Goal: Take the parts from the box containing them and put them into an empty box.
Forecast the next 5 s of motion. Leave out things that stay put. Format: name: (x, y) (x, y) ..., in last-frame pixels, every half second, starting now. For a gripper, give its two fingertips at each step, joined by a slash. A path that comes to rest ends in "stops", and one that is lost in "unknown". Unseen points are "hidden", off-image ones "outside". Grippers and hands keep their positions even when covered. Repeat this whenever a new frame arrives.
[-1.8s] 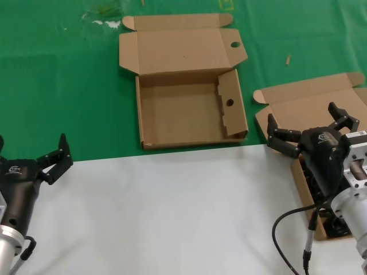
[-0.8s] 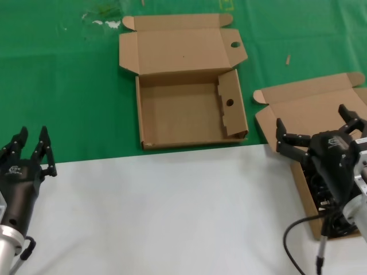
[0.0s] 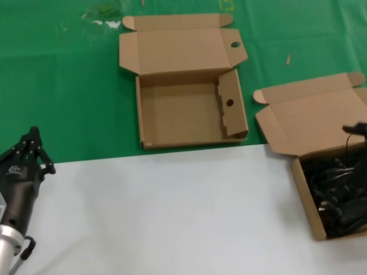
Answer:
bundled black power cord: (341, 168) (341, 168) (341, 168) (336, 161) (331, 153) (326, 146) (276, 127) (225, 109) (189, 98) (183, 99) (183, 99)
robot's right gripper: (316, 191)/(344, 133) (360, 227)/(356, 165) (356, 213)/(348, 162) (344, 193)/(340, 162) (339, 180)/(338, 166) (318, 148)/(317, 140) (239, 92)/(238, 83) (191, 93)/(191, 85) (182, 99)/(182, 92) (191, 93)/(194, 71) (200, 116)/(214, 72)

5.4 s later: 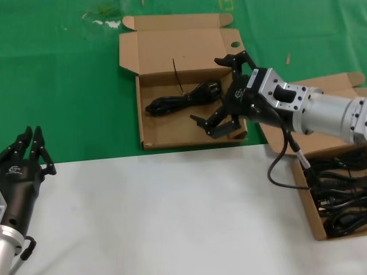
robot's left gripper: (30, 128)/(36, 128) (22, 129)/(43, 128) (7, 133)/(54, 132) (0, 136)/(60, 135) outside/(62, 136) stops
robot's right gripper: (193, 117)/(215, 66) (190, 112)/(225, 62) (201, 106)/(246, 65) (226, 106)/(279, 78) (261, 115)/(319, 101) (271, 119)/(330, 109) stops

